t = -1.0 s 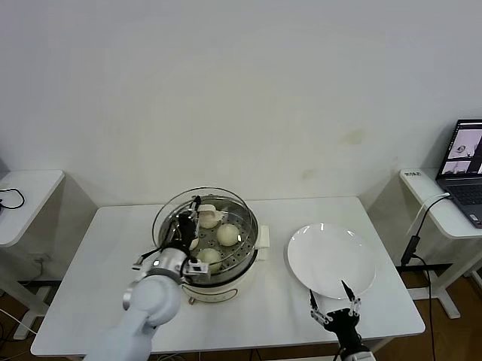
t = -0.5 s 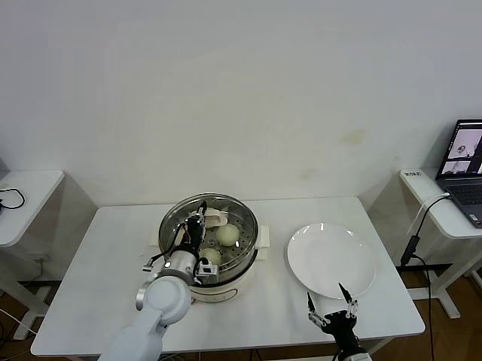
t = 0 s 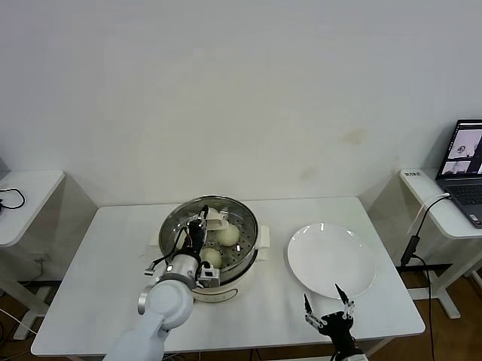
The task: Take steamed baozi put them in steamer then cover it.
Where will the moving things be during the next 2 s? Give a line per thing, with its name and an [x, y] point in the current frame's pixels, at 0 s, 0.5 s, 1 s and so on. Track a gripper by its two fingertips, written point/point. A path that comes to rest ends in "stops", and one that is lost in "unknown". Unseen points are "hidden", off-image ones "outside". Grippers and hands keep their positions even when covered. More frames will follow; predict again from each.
robot's left gripper: [207, 206]/[207, 209] [208, 204]/[210, 211] [202, 201]/[207, 221] [184, 223]/[204, 246] [123, 269]/[160, 276]

